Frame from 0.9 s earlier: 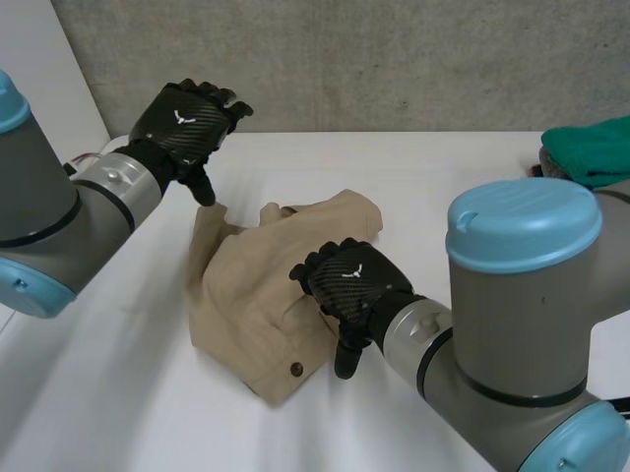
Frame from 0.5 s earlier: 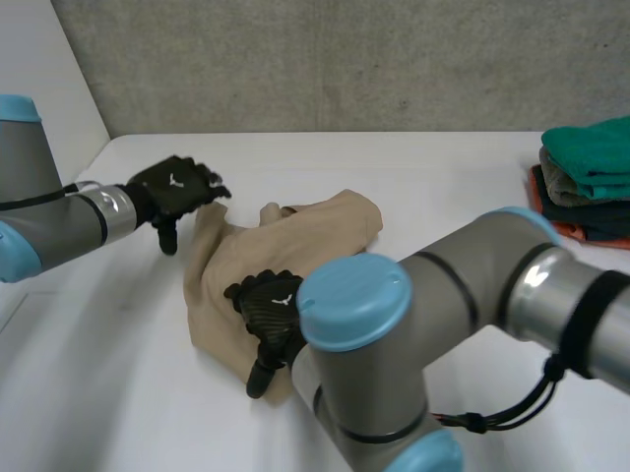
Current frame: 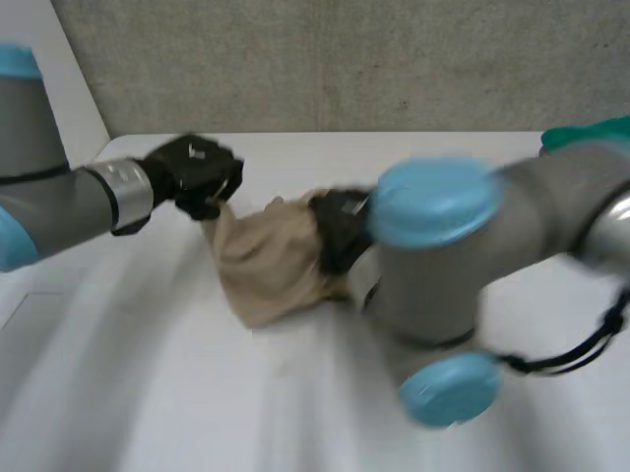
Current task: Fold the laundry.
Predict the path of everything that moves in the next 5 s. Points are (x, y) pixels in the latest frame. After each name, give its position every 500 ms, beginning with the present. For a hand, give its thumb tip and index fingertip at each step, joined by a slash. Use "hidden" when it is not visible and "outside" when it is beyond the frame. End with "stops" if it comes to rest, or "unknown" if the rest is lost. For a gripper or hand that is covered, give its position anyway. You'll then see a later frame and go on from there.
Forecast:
khaki shorts: (290, 256) (372, 270) (389, 275) (389, 254) (390, 253) (393, 283) (396, 292) (399, 250) (378, 115) (385, 105) (339, 210)
left robot hand: (212, 212)/(225, 197) (279, 229)/(289, 208) (270, 279)/(301, 202) (265, 228)/(285, 185) (260, 214)/(280, 177) (256, 254)/(289, 183) (252, 327)/(293, 255) (280, 307)/(301, 281) outside outside (209, 300)/(224, 277)
right robot hand: (330, 268)/(313, 208) (448, 218)/(423, 195) (486, 247)/(451, 167) (519, 202)/(496, 161) (537, 187)/(516, 156) (531, 219)/(498, 151) (543, 277)/(486, 210) (538, 205)/(522, 181) (593, 41)/(597, 15) outside (429, 277)/(408, 252)

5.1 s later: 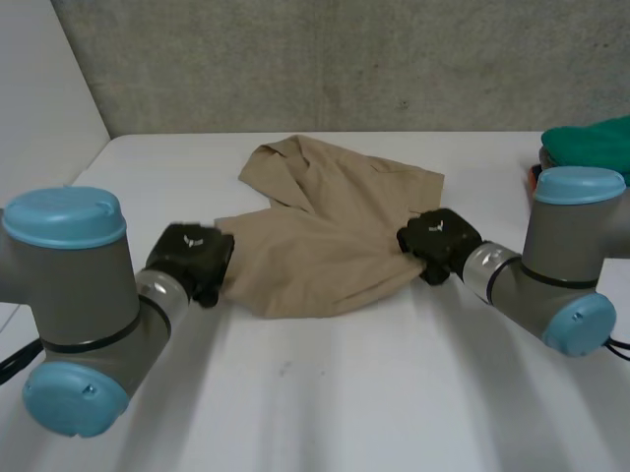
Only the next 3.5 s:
khaki shorts: (330, 231) (349, 332) (340, 334) (337, 329) (333, 325) (334, 318) (342, 315) (346, 329)
left robot hand: (209, 300)/(224, 277) (177, 462)/(236, 395) (288, 251)/(340, 196) (263, 238)/(291, 201) (236, 229)/(251, 199) (213, 319)/(250, 255) (201, 453)/(251, 378) (198, 456)/(247, 398)
right robot hand: (429, 277)/(408, 252) (495, 391)/(453, 368) (487, 392)/(448, 367) (489, 390)/(451, 363) (488, 387)/(450, 360) (478, 362)/(449, 331) (495, 354)/(469, 321) (519, 400)/(476, 371)

